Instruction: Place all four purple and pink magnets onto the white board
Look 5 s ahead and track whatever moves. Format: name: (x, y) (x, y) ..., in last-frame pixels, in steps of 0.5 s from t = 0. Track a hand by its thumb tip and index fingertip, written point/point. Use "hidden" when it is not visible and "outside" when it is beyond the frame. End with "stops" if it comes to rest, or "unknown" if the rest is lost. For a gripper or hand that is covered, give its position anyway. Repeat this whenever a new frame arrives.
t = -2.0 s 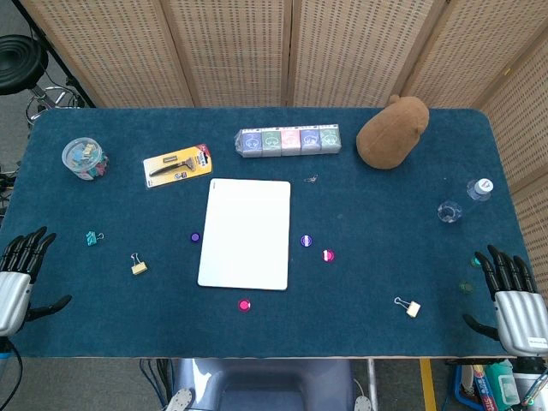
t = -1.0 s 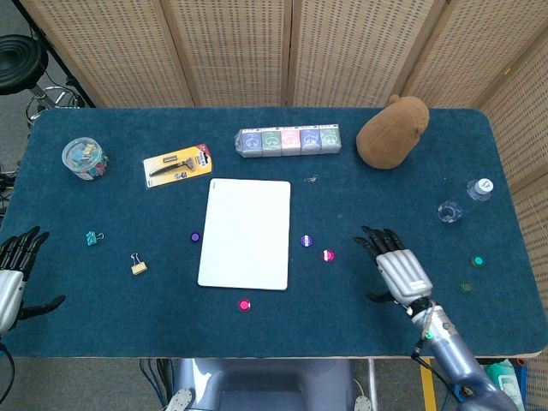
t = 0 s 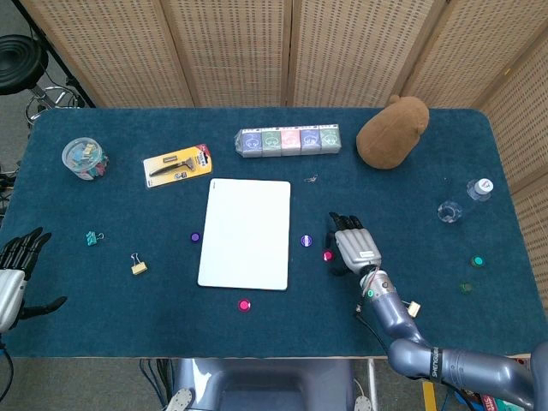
pink round magnet: (328, 255) (328, 255) (328, 255) (322, 256) (289, 256) (262, 268) stops
purple round magnet: (306, 241) (306, 241) (306, 241) (306, 241) hidden (306, 241) hidden (306, 241) (306, 241) (308, 241) (287, 239)
right robot hand: (331, 270)/(327, 245) (329, 265)/(326, 247) (327, 263)/(326, 248) (322, 264)/(321, 248) (291, 264)/(286, 249) (268, 275)/(262, 255) (293, 266)/(284, 234) (310, 255)/(304, 233) (309, 249)/(306, 234) (310, 248)/(307, 234) (289, 248)/(286, 232)

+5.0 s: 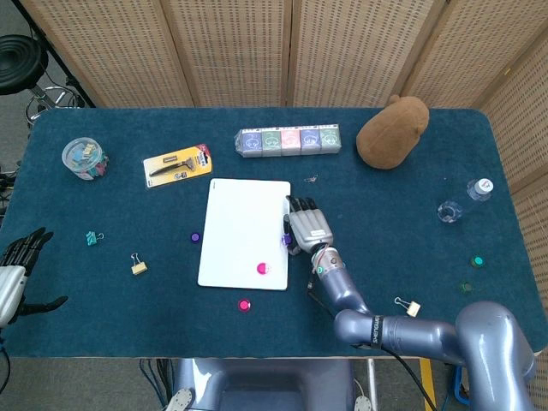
purple round magnet: (287, 239) (267, 252) stops
purple round magnet: (195, 237) (195, 237) (195, 237) (195, 237) (195, 237) (195, 237) (195, 237) (195, 237) (193, 239) (190, 237) (207, 243)
left robot hand: (67, 297)/(52, 232) (66, 296)/(51, 231) (76, 290)/(65, 226) (116, 267)/(122, 211) (154, 254)/(164, 219) (186, 249)/(194, 225) (189, 247)/(198, 226) (194, 247)/(201, 228) (192, 247)/(197, 232) (189, 245)/(194, 230) (208, 252)/(213, 237)
right robot hand: (289, 248)/(286, 232) (276, 260)/(269, 235) (307, 265)/(296, 221) (395, 290)/(389, 245) (432, 310)/(433, 263) (436, 309)/(438, 263) (438, 308)/(439, 262) stops

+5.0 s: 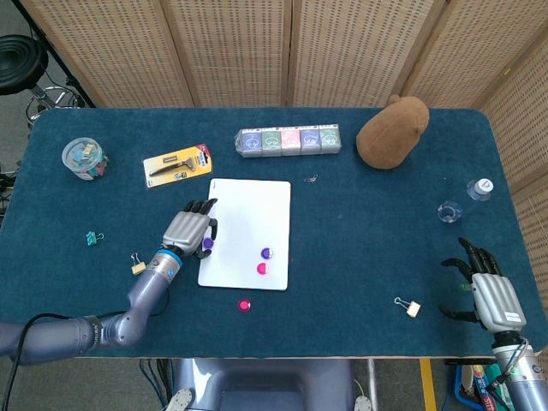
purple round magnet: (207, 243) (216, 249) stops
left robot hand: (208, 252)/(213, 237) (217, 258)/(223, 241) (220, 259)/(234, 231) (211, 289)/(236, 262) (213, 304)/(239, 281) (221, 316)/(248, 297) (231, 314)/(255, 296) (239, 311)/(260, 296) stops

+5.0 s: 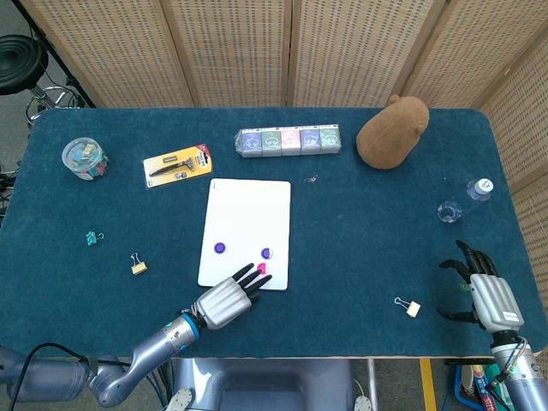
pink round magnet: hidden (242, 303) (239, 290) (223, 264) (223, 263) (218, 261) stops
left robot hand: (241, 311)/(259, 297) (238, 307)/(254, 294) (235, 295)/(250, 279) (218, 270)/(232, 253) (218, 269)/(230, 253) (214, 268)/(225, 253) (212, 269)/(223, 254) (211, 269)/(223, 253) (210, 266)/(225, 248) (191, 263)/(207, 231) (132, 274)/(137, 218)

